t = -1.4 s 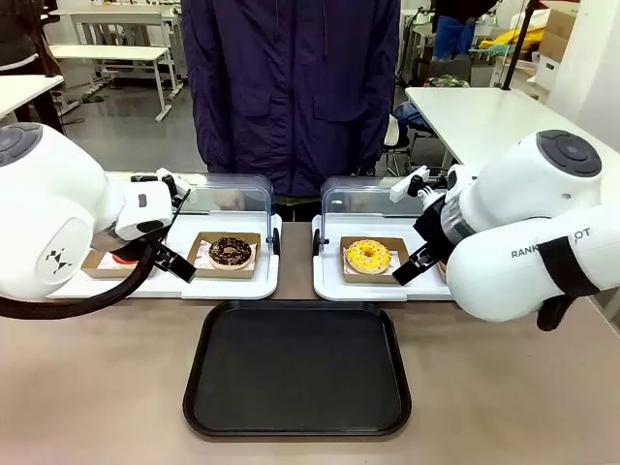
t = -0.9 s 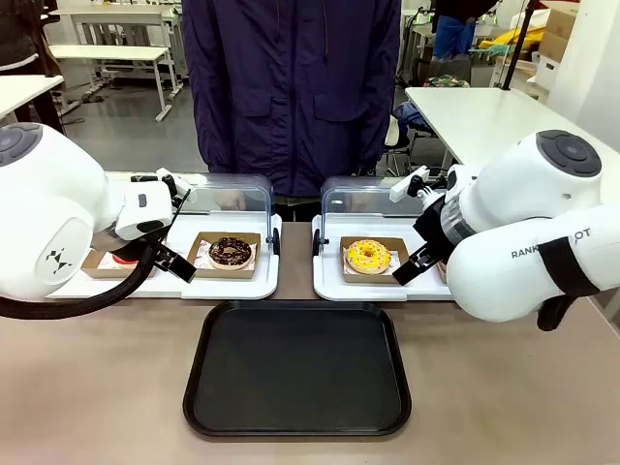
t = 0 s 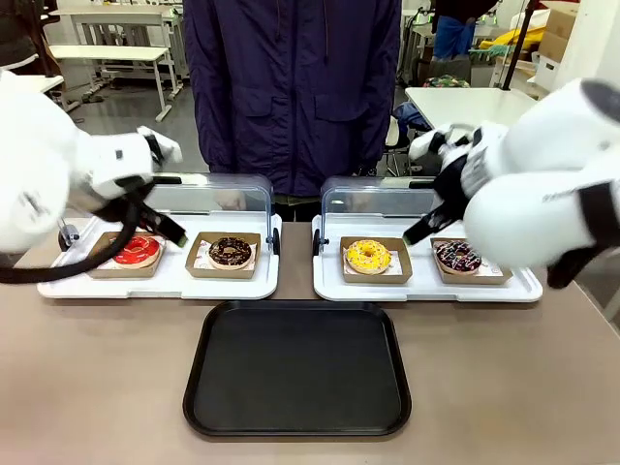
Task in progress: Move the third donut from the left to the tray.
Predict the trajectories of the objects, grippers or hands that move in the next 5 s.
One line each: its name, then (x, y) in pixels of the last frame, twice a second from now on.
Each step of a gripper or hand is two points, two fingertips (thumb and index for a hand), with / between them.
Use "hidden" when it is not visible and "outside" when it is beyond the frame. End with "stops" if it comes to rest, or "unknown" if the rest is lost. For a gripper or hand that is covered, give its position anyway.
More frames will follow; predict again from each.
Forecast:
robot's left gripper: (180, 239)/(146, 221) (82, 196)/(73, 181) outside outside outside stops
robot's right gripper: (445, 214)/(410, 232) (545, 171)/(521, 184) outside/(616, 195) outside stops

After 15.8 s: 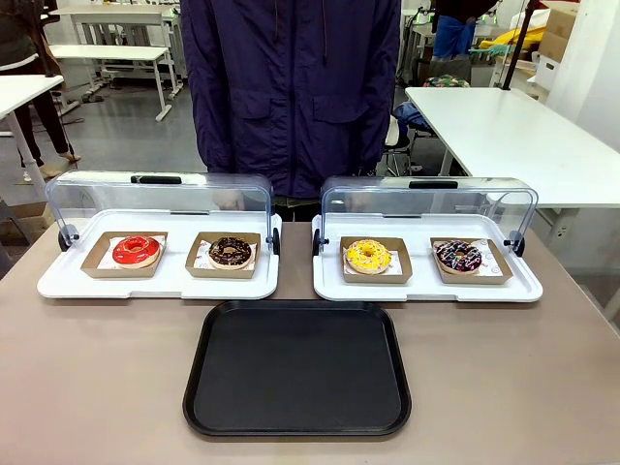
hand on the right: (349, 206)/(356, 216) (350, 206)/(356, 216) (350, 206)/(356, 216) (349, 206)/(356, 216) (349, 206)/(356, 216) (349, 206)/(356, 216) (349, 206)/(356, 216) (352, 197)/(360, 208) (354, 187)/(364, 199) (357, 179)/(367, 194) (361, 171)/(370, 190)

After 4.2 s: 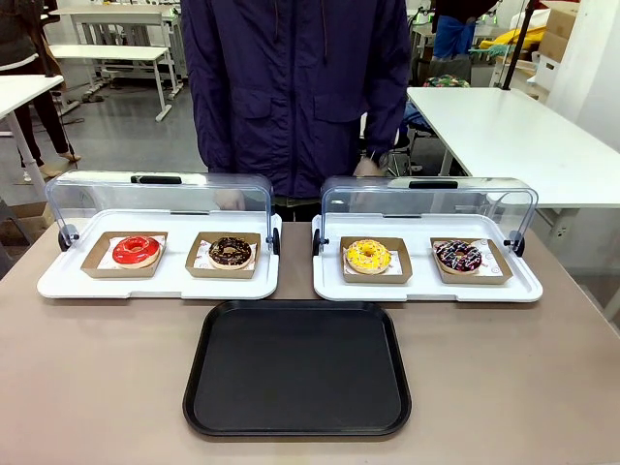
hand on the left: (241, 206)/(233, 215) (234, 206)/(227, 215) (227, 206)/(220, 216) (216, 206)/(208, 216) (204, 207)/(196, 217) (222, 206)/(215, 216) (238, 206)/(230, 215) stops
hand on the right: (356, 183)/(365, 196) (359, 175)/(368, 192) (362, 168)/(371, 189) (362, 162)/(373, 185) (361, 162)/(372, 185) (363, 162)/(373, 185) (367, 162)/(373, 186) (367, 161)/(374, 186) (369, 159)/(374, 186) stops
robot's right gripper: outside outside outside outside outside outside (595, 124)/(591, 139) (479, 117)/(485, 139) (437, 147)/(442, 174) (439, 144)/(445, 170) (425, 174)/(428, 207)

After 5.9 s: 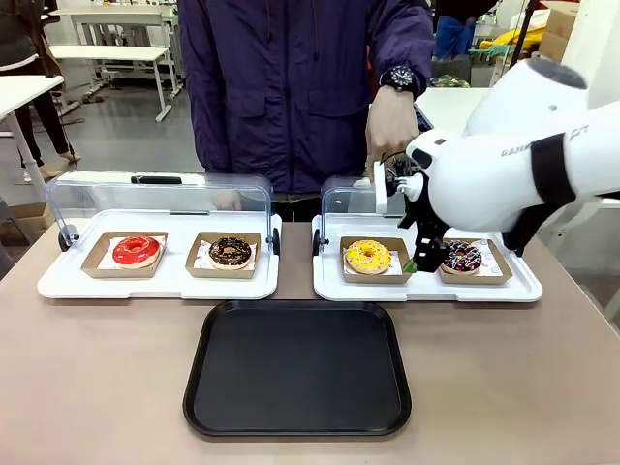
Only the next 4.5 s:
hand on the right: (370, 155)/(374, 185) (371, 156)/(374, 185) (372, 156)/(375, 185) (373, 156)/(375, 185) (372, 156)/(375, 185) (372, 156)/(375, 185) (372, 156)/(375, 185) (372, 156)/(375, 186) (358, 173)/(364, 194) (349, 197)/(355, 208)
robot's right gripper: (402, 231)/(407, 270) (401, 252)/(406, 290) (401, 254)/(405, 292) (404, 254)/(407, 291) (401, 255)/(405, 292) (398, 265)/(401, 290) (399, 274)/(400, 285) (398, 280)/(399, 283) stops

